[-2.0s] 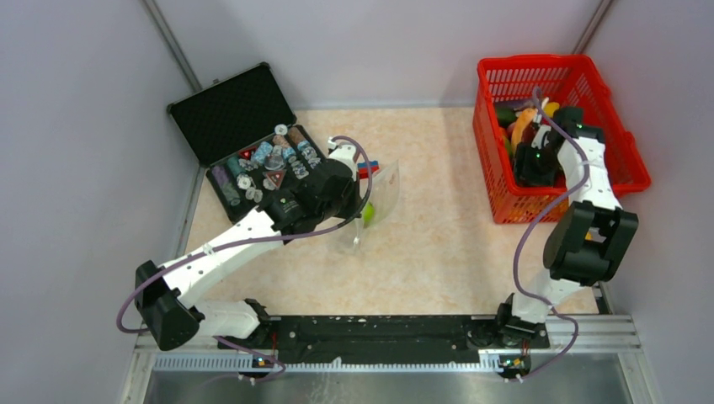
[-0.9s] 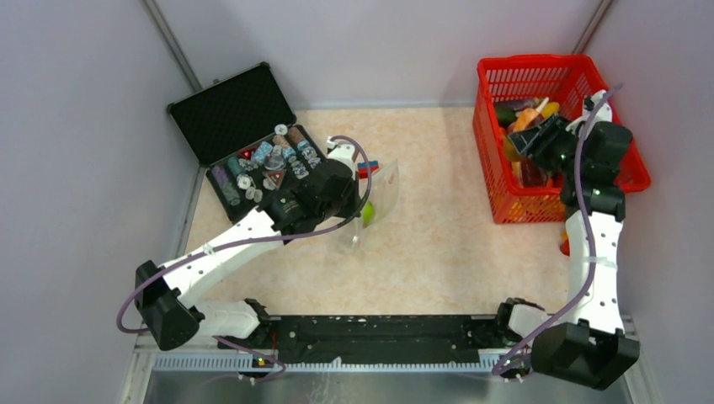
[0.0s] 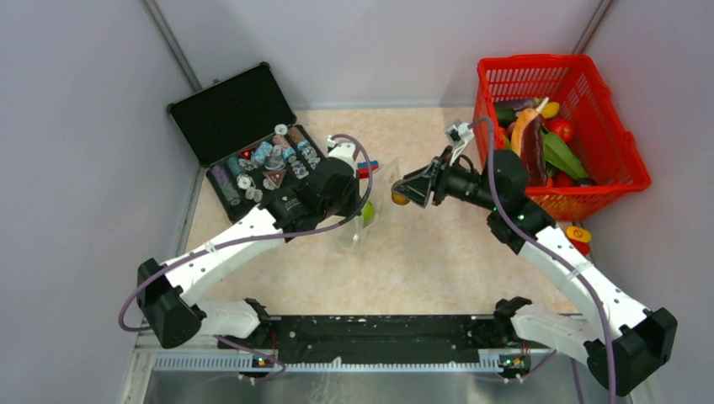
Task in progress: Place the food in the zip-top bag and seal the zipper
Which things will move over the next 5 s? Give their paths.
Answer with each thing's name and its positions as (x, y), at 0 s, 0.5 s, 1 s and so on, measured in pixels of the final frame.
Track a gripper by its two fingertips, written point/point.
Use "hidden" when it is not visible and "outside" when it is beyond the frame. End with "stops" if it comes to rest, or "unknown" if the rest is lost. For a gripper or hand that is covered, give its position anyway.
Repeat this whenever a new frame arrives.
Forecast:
brown kiwi: (400, 193) (386, 196) (368, 210) (347, 228) (345, 228) stops
robot's left gripper: (360, 200)/(360, 200) (360, 200)/(360, 200) (359, 200)/(359, 200) (356, 197)/(356, 197) (351, 199)/(351, 199) (348, 205)/(348, 205) (345, 201)/(345, 201) (352, 204)/(352, 204) stops
robot's right gripper: (394, 185)/(403, 177) (375, 190)/(387, 182) (373, 189)/(390, 177) (400, 174)/(421, 162) (424, 186)/(448, 183) (448, 190)/(475, 188) (465, 165)/(496, 166) (529, 142)/(554, 152) (514, 154)/(536, 167) (507, 162)/(526, 181) (507, 166)/(519, 183)

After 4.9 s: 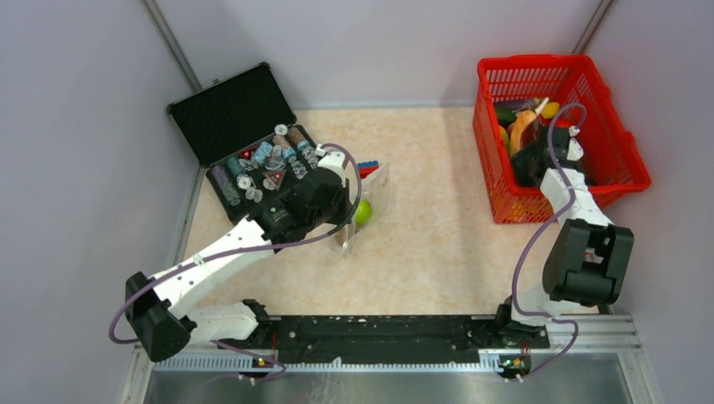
peach: hidden hidden hidden hidden hidden hidden (521, 162) (521, 157) (528, 155) (511, 150) (493, 134)
robot's right gripper: (508, 167)/(519, 183) (512, 169)/(515, 173) (507, 160)/(518, 172) (506, 167)/(524, 183) (502, 173)/(513, 185) (502, 169)/(513, 181) (519, 156)/(529, 169) (525, 144)/(535, 156) (530, 143)/(540, 154) (513, 142)/(523, 152) (495, 124)/(503, 126)

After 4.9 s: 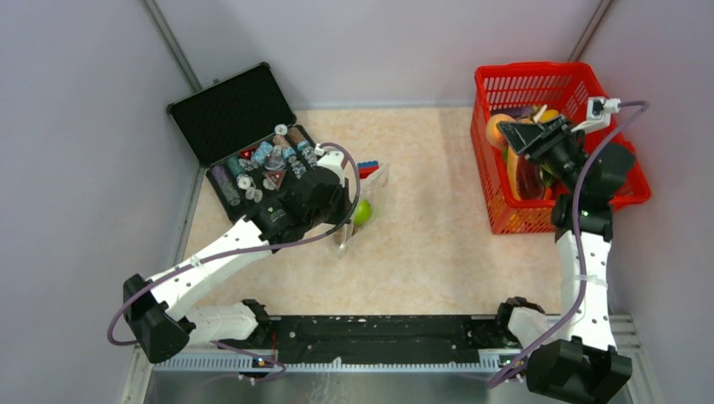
peach: (501, 131) (438, 163) (395, 186) (380, 183) (379, 189) (370, 208) (351, 226) (347, 230) stops
robot's right gripper: (501, 123)/(510, 127) (437, 158)/(443, 152) (389, 184)/(398, 176) (374, 181)/(384, 174) (373, 191)/(384, 183) (372, 186)/(387, 175) (391, 169)/(410, 157) (437, 151)/(461, 149) (516, 139)/(547, 149) (542, 144)/(570, 157) (526, 114)/(551, 126)

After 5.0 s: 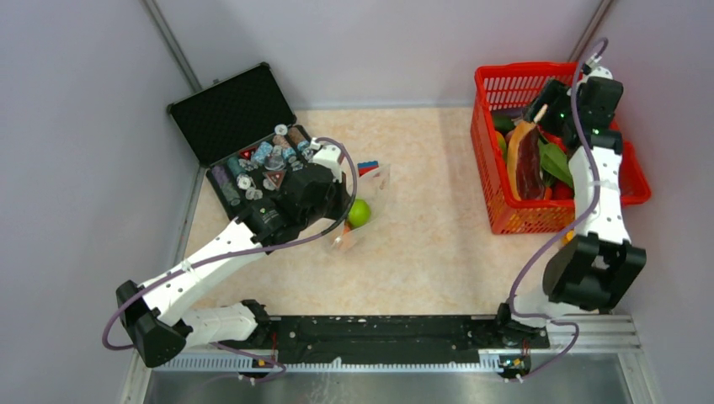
green and orange mango: (501, 145) (500, 144) (501, 143) (502, 144) (503, 145) (505, 146) (512, 151) (526, 149) (520, 139) (476, 150) (433, 166)
orange and dark red meat slab: (524, 160) (529, 168) (534, 174) (540, 178) (545, 183) stops
robot's left gripper: (350, 199)/(350, 199) (352, 198)/(352, 198) (358, 193)/(358, 193) (358, 190)/(358, 190) (361, 189)/(361, 189) (361, 188)/(361, 188) (358, 196)/(358, 196) stops
robot's right gripper: (524, 112)/(548, 123) (490, 121)/(505, 130) (558, 144)/(578, 158) (528, 113)/(547, 124) (486, 133)/(504, 142) (486, 135)/(497, 140) (515, 130)/(525, 136) (527, 129)/(538, 136) (534, 110)/(545, 115) (482, 122)/(489, 122) (427, 145)/(438, 143)

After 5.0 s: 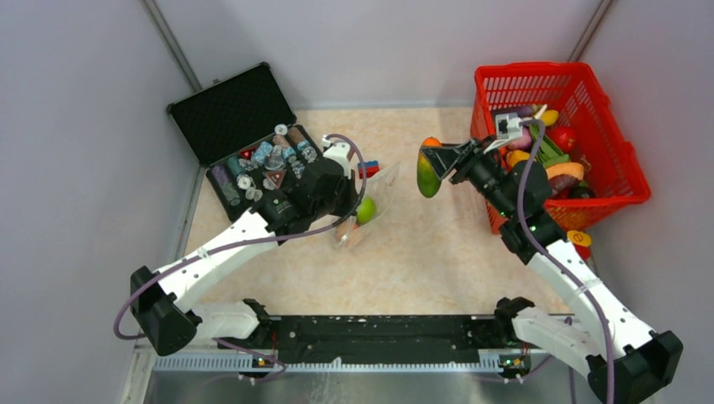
green and orange mango: (430, 167) (402, 170) (390, 180) (388, 181) (378, 198) (368, 223) (369, 223) (369, 223) (367, 224) (361, 224) (359, 222)
robot's left gripper: (360, 200)/(360, 200) (359, 199)/(359, 199) (359, 199)/(359, 199) (361, 195)/(361, 195) (360, 194)/(360, 194) (358, 193)/(358, 193) (359, 194)/(359, 194) (360, 194)/(360, 194) (357, 195)/(357, 195) (349, 192)/(349, 192) (342, 186)/(342, 186)
robot's right gripper: (425, 146)/(436, 144) (400, 148)/(413, 147) (388, 159)/(402, 160) (386, 161)/(401, 162) (370, 165)/(392, 162) (371, 161)/(395, 158) (411, 143)/(437, 144) (432, 147)/(459, 149) (495, 125)/(520, 135) (512, 123)/(533, 135) (501, 115)/(521, 123)

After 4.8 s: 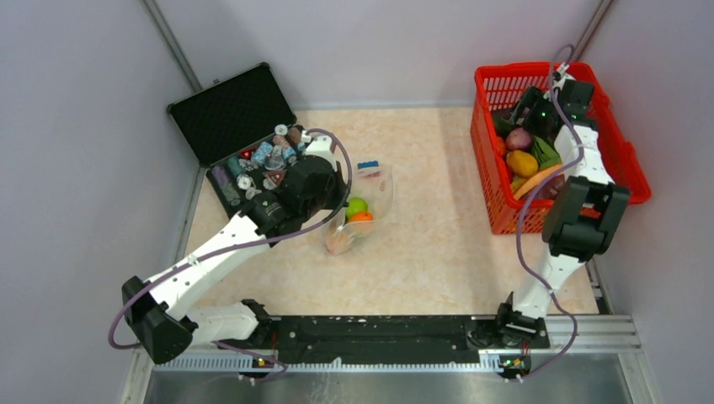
dark green avocado: (503, 125) hidden hidden (510, 125) (521, 126) (512, 134) (462, 158) (411, 182) (386, 193) (374, 208) (371, 206)
robot's left gripper: (348, 189)/(348, 189) (338, 183)/(338, 183) (338, 183)/(338, 183) (335, 181)/(335, 181) (342, 185)/(342, 185) (348, 193)/(348, 193) stops
robot's right gripper: (502, 119)/(522, 128) (495, 119)/(519, 122) (487, 132)/(508, 132) (504, 120)/(519, 126) (527, 116)/(534, 125) (506, 118)/(517, 120) (448, 167)/(458, 160) (402, 189)/(414, 179) (375, 199)/(388, 187) (363, 199)/(382, 182) (378, 181)/(401, 166)

